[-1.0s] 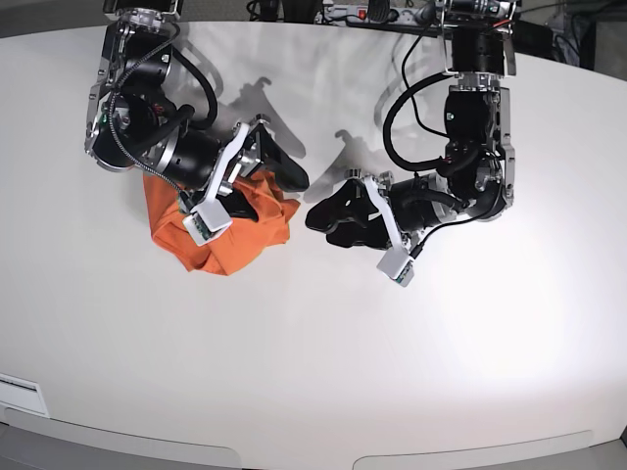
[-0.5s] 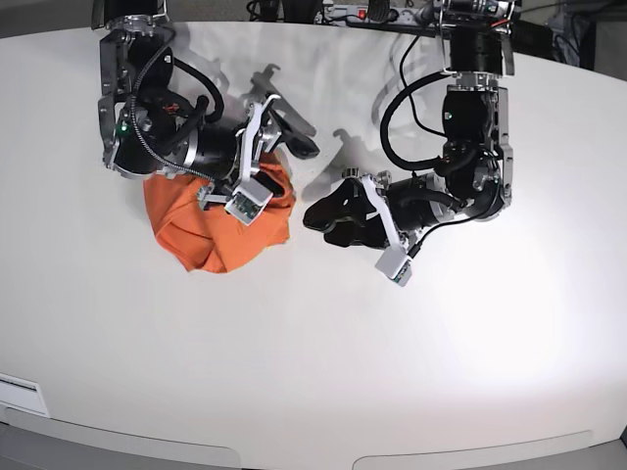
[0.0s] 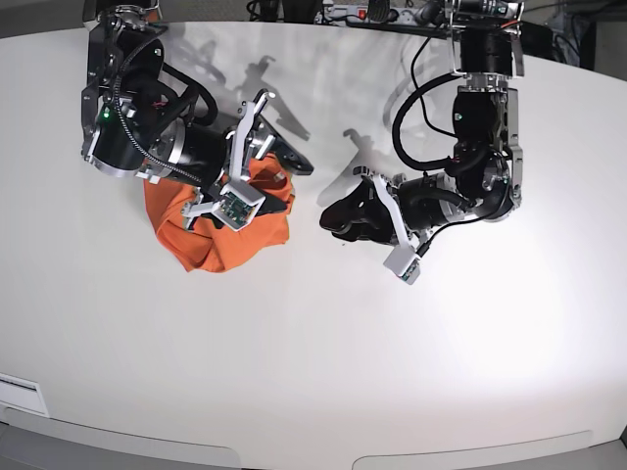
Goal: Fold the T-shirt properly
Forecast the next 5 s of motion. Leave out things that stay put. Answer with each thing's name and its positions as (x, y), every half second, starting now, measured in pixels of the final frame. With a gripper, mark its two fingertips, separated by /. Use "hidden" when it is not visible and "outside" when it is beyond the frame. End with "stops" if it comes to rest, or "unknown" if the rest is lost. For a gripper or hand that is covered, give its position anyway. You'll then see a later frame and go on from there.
orange T-shirt: (223, 204) (223, 204) (224, 205) (225, 206) (238, 207) (238, 207) (240, 203) (253, 188) (268, 171) stops
robot's left gripper: (338, 236)/(326, 225) (336, 234)/(328, 227) (337, 234)/(329, 227) (337, 232)/(329, 225) (336, 230)/(328, 223) (336, 229)/(328, 222) (335, 229)/(328, 222) (332, 230)/(324, 223) (332, 227)/(325, 220) (290, 172)/(290, 172) (297, 113)/(297, 112)
robot's right gripper: (316, 166)/(294, 201) (210, 211)/(180, 233) (224, 203)/(201, 219) (244, 249)/(242, 251) (358, 207)/(331, 249) (281, 152)/(256, 184) (289, 159)/(287, 162) (333, 114)/(332, 117) (385, 115)/(362, 157) (240, 238)/(239, 239) (197, 255)/(196, 256)

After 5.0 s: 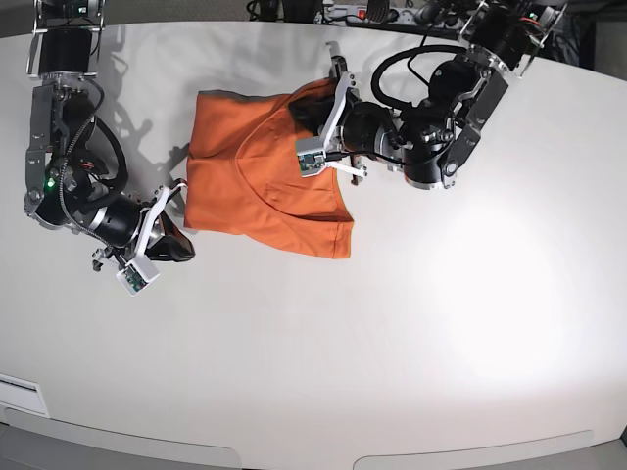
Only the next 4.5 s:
orange T-shirt: (270, 171) (274, 171) (266, 186) (258, 191) stops
robot's left gripper: (297, 113)/(297, 112) (313, 115)/(313, 115) (330, 173)/(330, 172) (323, 236)/(323, 235) (295, 237)/(294, 236) (347, 244)/(346, 244) (388, 59)/(388, 58) outside outside (367, 22)/(366, 22)
robot's right gripper: (197, 255)/(196, 256) (229, 228)/(228, 229) (229, 179)/(228, 180) (219, 147)/(218, 147) (174, 207)/(173, 208) (138, 144)/(137, 145) (100, 39)/(99, 39) outside outside (204, 28)/(203, 28)

